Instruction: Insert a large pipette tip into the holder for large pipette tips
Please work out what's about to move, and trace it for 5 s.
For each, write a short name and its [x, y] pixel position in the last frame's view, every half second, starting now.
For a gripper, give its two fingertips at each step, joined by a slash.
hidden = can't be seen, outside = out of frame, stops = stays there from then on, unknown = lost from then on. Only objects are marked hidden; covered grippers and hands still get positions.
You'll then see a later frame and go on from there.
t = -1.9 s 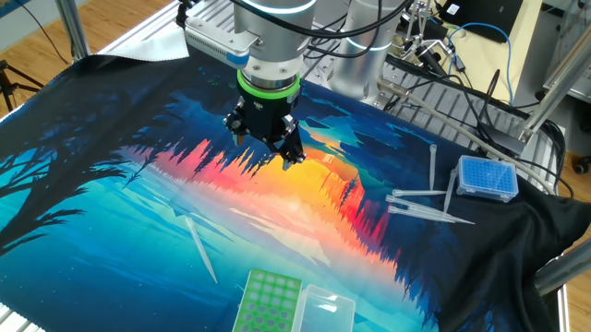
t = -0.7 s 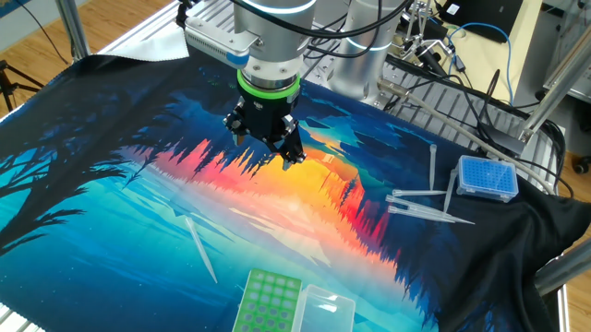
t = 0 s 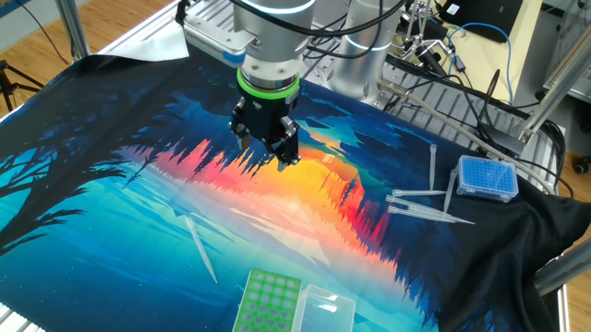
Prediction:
gripper: [284, 168]/[244, 145] [274, 168]/[257, 151] [267, 160]/[266, 159] [265, 160]/[265, 160] [253, 163]/[253, 163] [238, 168]/[238, 168] [219, 177]/[219, 177] [203, 187]/[203, 187] [180, 197]/[180, 197] stops

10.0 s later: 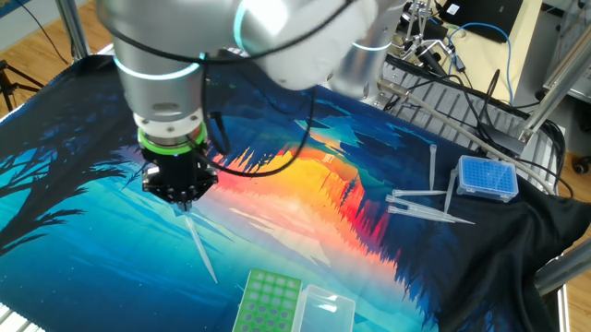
gripper: [184, 206]/[184, 206] [183, 212]/[183, 212] [183, 213]/[183, 213] [175, 206]/[175, 206] [171, 199]/[171, 199] stops

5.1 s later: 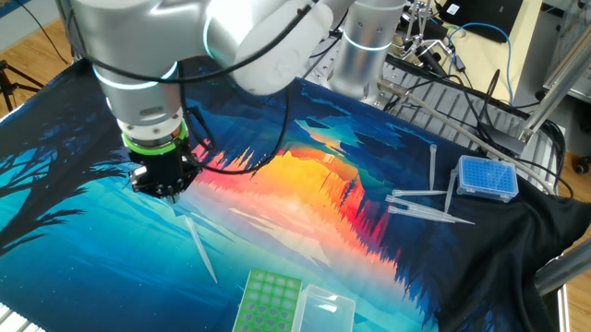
gripper: [171, 199]/[171, 199] [173, 197]/[173, 197] [174, 201]/[174, 201] [178, 208]/[178, 208] [180, 211]/[180, 211] [179, 214]/[179, 214] [181, 216]/[181, 216] [182, 216]/[182, 216] stops

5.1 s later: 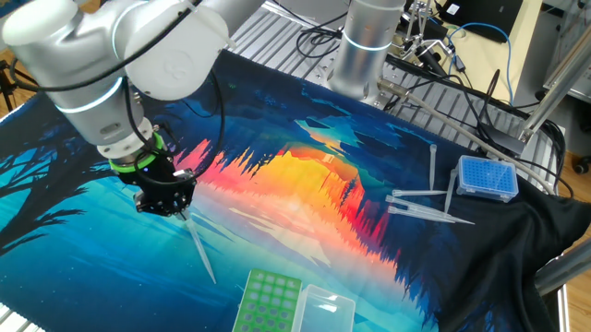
gripper: [186, 217]/[186, 217] [187, 218]/[187, 218] [189, 216]/[189, 216] [185, 219]/[193, 214] [184, 219]/[192, 214] [188, 218]/[196, 212] [188, 221]/[196, 216] [193, 221]/[201, 215] [195, 220]/[202, 215] [195, 221]/[202, 216] [200, 220]/[207, 214]

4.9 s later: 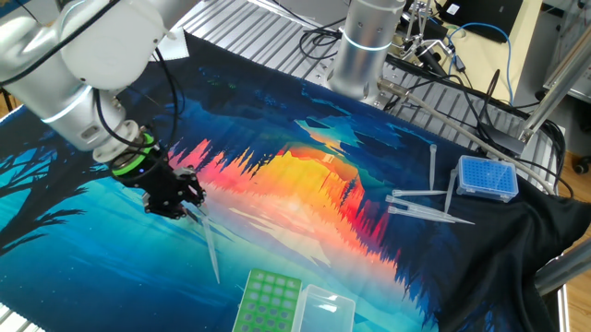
large clear pipette tip: [210, 241] [211, 241] [215, 240] [219, 238] [222, 235] [224, 232] [228, 226] [233, 218] [238, 210] [245, 202] [255, 195]
gripper: [200, 219]/[208, 214] [200, 220]/[208, 215] [206, 220]/[213, 215] [210, 218]/[213, 216] [210, 216]/[214, 214] [211, 211]/[215, 208] [212, 204]/[216, 201] [215, 192]/[219, 189] [216, 185]/[220, 182] [220, 175]/[224, 171] [231, 162]/[235, 159]

